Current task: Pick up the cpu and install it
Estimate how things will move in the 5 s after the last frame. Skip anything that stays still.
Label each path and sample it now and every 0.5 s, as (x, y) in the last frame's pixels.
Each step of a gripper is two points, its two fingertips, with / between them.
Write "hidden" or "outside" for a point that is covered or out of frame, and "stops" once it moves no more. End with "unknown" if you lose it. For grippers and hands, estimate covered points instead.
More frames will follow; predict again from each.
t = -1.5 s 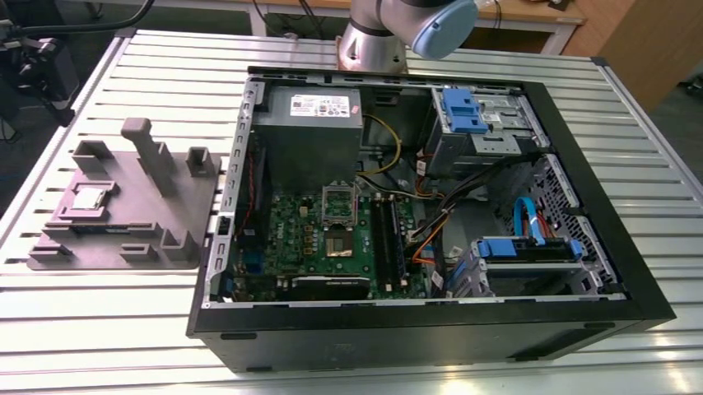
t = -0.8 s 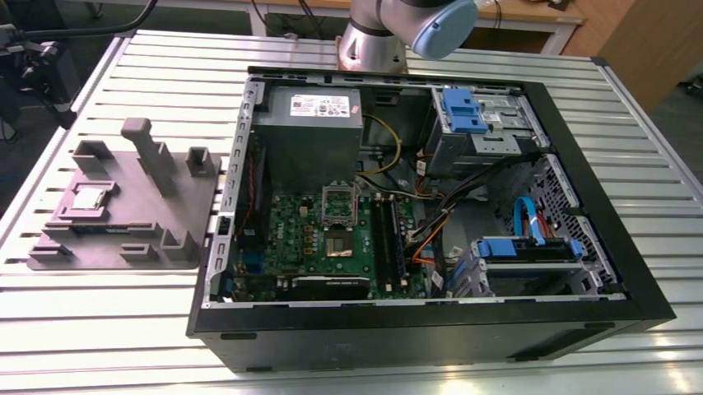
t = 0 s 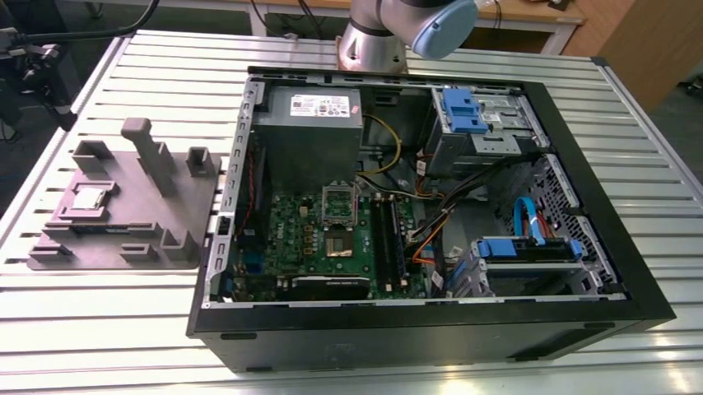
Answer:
gripper: (73, 135)/(25, 133) (75, 138)/(27, 137) (76, 142)/(27, 142) (78, 149)/(29, 149) (81, 154)/(33, 154) (82, 156)/(34, 156) (83, 157)/(35, 157) (84, 158)/(36, 158) stops

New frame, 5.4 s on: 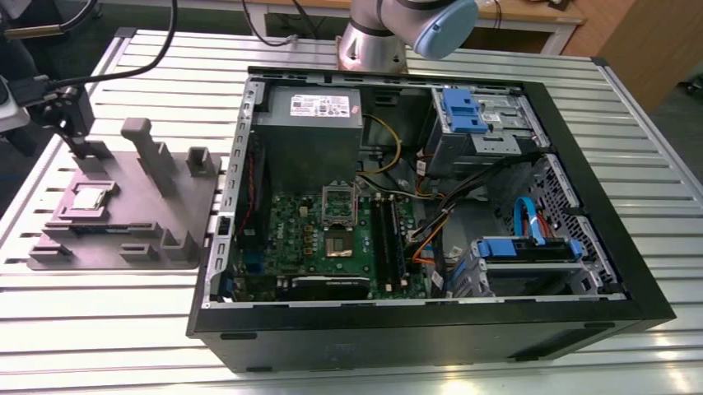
gripper: (87, 163)/(41, 163) (88, 163)/(42, 163) (89, 163)/(43, 163) (89, 163)/(43, 164) (89, 164)/(43, 164) (91, 167)/(45, 167) (94, 172)/(48, 173) (96, 177)/(51, 177) (96, 180)/(52, 180) (97, 181)/(53, 181) (99, 185)/(56, 185)

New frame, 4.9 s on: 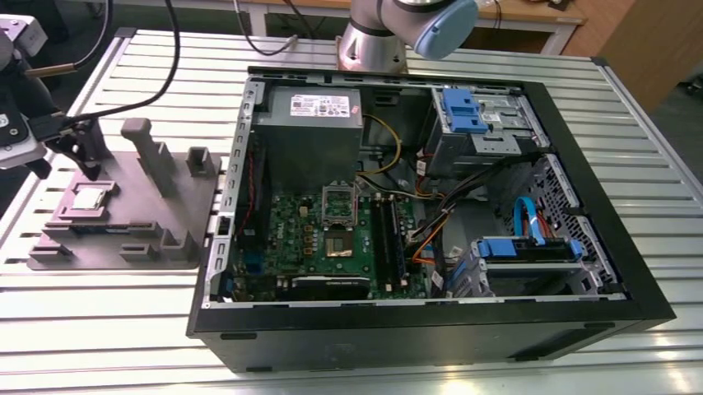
gripper: (99, 184)/(56, 184) (100, 188)/(58, 188) (103, 192)/(61, 192) (106, 195)/(65, 195) (108, 199)/(67, 199) (108, 199)/(67, 199) (109, 201)/(69, 201) (111, 203)/(71, 203) (112, 205)/(73, 205) stops

